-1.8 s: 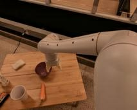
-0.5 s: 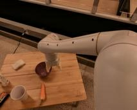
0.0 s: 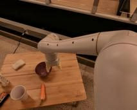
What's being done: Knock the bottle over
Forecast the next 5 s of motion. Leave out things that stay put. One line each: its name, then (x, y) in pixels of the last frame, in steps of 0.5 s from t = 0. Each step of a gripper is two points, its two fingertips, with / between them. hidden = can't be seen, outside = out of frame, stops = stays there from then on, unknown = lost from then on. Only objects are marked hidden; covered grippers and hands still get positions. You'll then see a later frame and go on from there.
robot's right gripper: (48, 71)/(61, 70) (48, 71)/(61, 70) (46, 71)/(60, 68) (35, 71)/(48, 65) (22, 77)/(35, 68) (13, 79)/(25, 69) (10, 82)/(22, 71) (9, 87)/(20, 75) (6, 89)/(16, 76) (6, 89)/(16, 76) outside/(10, 73)

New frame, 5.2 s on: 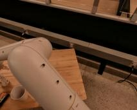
robot's right gripper: outside/(7, 69) outside/(4, 66) outside/(12, 74) (8, 91)/(17, 80) (4, 84)/(6, 81) outside outside (8, 71)/(10, 69) (27, 74)/(30, 73) (26, 74)/(29, 72) (24, 68)/(28, 66)

